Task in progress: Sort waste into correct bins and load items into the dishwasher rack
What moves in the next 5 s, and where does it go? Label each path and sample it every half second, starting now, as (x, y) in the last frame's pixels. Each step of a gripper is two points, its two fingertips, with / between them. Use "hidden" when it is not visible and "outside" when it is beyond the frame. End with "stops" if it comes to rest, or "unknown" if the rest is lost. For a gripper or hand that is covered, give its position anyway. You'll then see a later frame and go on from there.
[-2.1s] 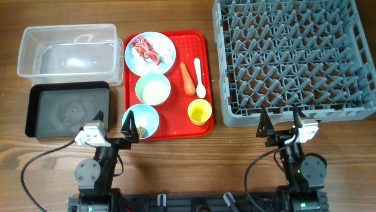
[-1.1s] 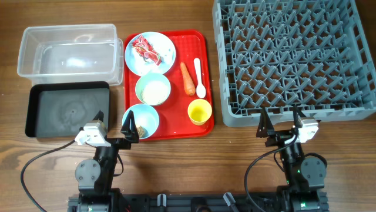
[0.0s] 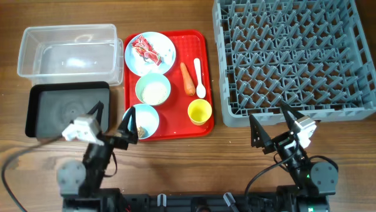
red wrapper: (146, 50) (146, 50) (147, 51) (145, 50) (126, 35) (94, 56) (86, 62) stops
crumpled white napkin: (155, 52) (155, 52) (155, 52) (154, 49) (139, 25) (104, 47) (92, 54) stops
light blue bowl: (140, 121) (140, 121) (140, 121) (140, 121) (140, 121) (140, 121) (140, 121) (130, 117) (112, 110) (94, 103) (94, 90)
brown food scrap: (139, 131) (139, 131) (139, 131) (139, 131) (139, 131) (139, 131) (139, 131) (129, 126) (111, 118) (93, 109) (78, 108)
robot's left gripper: (101, 103)/(132, 107) (106, 60)/(138, 55) (140, 45)/(160, 32) (139, 60)/(160, 47) (148, 40)/(148, 40) (73, 51)/(82, 40) (73, 64)/(102, 44) (146, 123)/(165, 123) (156, 126)/(156, 126) (121, 101)/(121, 101) (67, 82)/(67, 82)
robot's right gripper: (251, 116)/(280, 102) (252, 84)/(282, 75) (249, 78)/(278, 71) (249, 83)/(278, 77) (248, 83)/(276, 78) (248, 82)/(276, 78) stops

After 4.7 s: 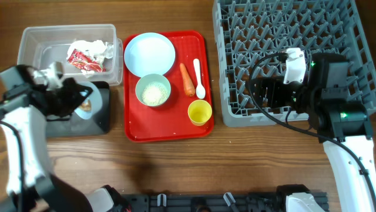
green bowl: (153, 90) (153, 90) (153, 90) hidden (153, 90) (153, 90) (124, 93) (95, 96) (86, 95) (78, 94) (75, 94)
light blue bowl: (87, 100) (98, 83) (137, 121) (140, 122) stops
brown food scrap: (86, 106) (73, 109) (69, 110) (69, 110) (69, 110) (69, 110) hidden (69, 110) stops
white rice: (154, 94) (154, 94) (154, 94) hidden (154, 94) (154, 94) (124, 98) (92, 102) (81, 113) (80, 118) (81, 118)
robot's left gripper: (92, 90)/(92, 90) (67, 78)/(67, 78) (150, 112)/(150, 112) (152, 127)/(166, 127) (163, 92)/(181, 96) (171, 93)/(172, 93) (156, 75)/(156, 75) (94, 82)/(94, 82) (83, 83)/(83, 83) (66, 82)/(66, 82) (64, 81)/(64, 80)

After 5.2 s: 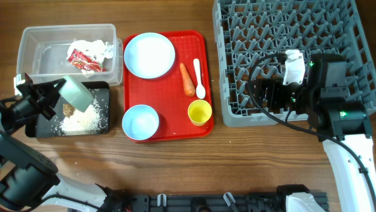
green bowl: (76, 93) (122, 81) (143, 85) (140, 88) stops
carrot: (187, 80) (187, 80) (187, 80) (187, 80) (178, 79) (141, 74) (95, 99) (73, 118) (73, 121) stops
yellow cup: (200, 112) (200, 112) (200, 112) (200, 112) (200, 112) (200, 112) (200, 112) (200, 112) (200, 112) (199, 105) (193, 69)
robot's left gripper: (65, 81)/(65, 81) (163, 68)/(163, 68) (153, 88)/(153, 88) (160, 71)/(177, 68) (185, 83)/(194, 82) (175, 72)/(180, 71) (67, 106)/(71, 101) (70, 120)/(78, 105) (126, 88)/(145, 83) (184, 109)/(193, 111) (184, 69)/(184, 69)
robot's right gripper: (247, 86)/(274, 83) (246, 86)/(274, 83) (246, 90)/(274, 88) (246, 90)/(274, 88) (246, 90)/(274, 88) (246, 90)/(274, 88) (246, 91)/(274, 88) (246, 90)/(274, 88) (244, 87)/(271, 84) (244, 86)/(271, 84) (234, 81)/(255, 74)

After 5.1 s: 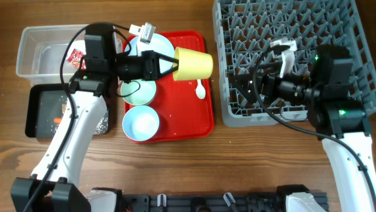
green bowl: (139, 90) (139, 90) (139, 90) (139, 90) (139, 90) (139, 90) (139, 90) (144, 89) (196, 36) hidden (240, 10)
yellow cup: (193, 64) (194, 71) (216, 66) (243, 73) (257, 95) (259, 103) hidden hidden (258, 104) stops
robot's left gripper: (183, 65)/(183, 65) (186, 72)/(186, 72) (186, 72)/(187, 72) (164, 79)/(175, 75) (134, 90)/(151, 84) (132, 90)/(150, 83) (86, 102)/(98, 86) (73, 113)/(88, 87) (72, 112)/(88, 86) (76, 109)/(91, 83) (76, 109)/(91, 83)
robot's right gripper: (231, 78)/(249, 69) (203, 85)/(205, 70) (202, 80)/(204, 68) (265, 79)/(281, 82) (259, 95)/(278, 97) (225, 59)/(248, 59) (153, 71)/(169, 70) (156, 90)/(161, 90) (208, 46)/(208, 46) outside outside

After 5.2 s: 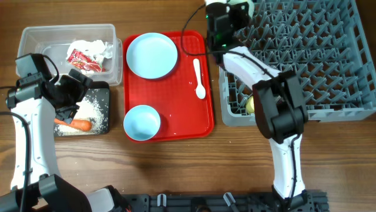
green bowl: (240, 10) (233, 18) stops
light blue bowl: (142, 123) (142, 123) (142, 123) (146, 122) (183, 87) (263, 21) (254, 40) (240, 60) (237, 64) stops
robot's right gripper: (241, 6)/(247, 3) (208, 26)/(231, 10) (156, 111)/(171, 106) (158, 119)/(168, 118) (192, 96)/(192, 96) (276, 20)/(276, 20) (263, 32)/(263, 32) (230, 47)/(243, 31) (179, 68)/(197, 51) (148, 86)/(173, 72) (167, 53)/(188, 56)

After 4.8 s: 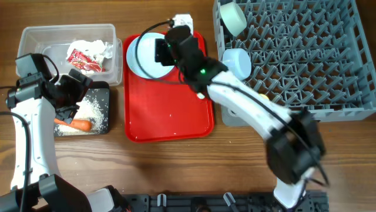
light blue plate: (152, 55) (152, 55) (156, 68) (200, 38) (255, 13) (269, 14) (267, 18) stops
white spoon: (199, 79) (199, 79) (199, 79) (199, 79) (199, 79) (199, 79) (199, 79) (199, 79) (199, 79) (205, 70) (214, 58)
robot's right gripper: (154, 41)/(179, 39) (170, 59)/(183, 62) (180, 69)/(180, 69) (207, 32)/(207, 32) outside outside (261, 6)/outside (177, 68)/(199, 59) (185, 83)/(203, 83) (191, 79)/(192, 79) (250, 48)/(251, 48)

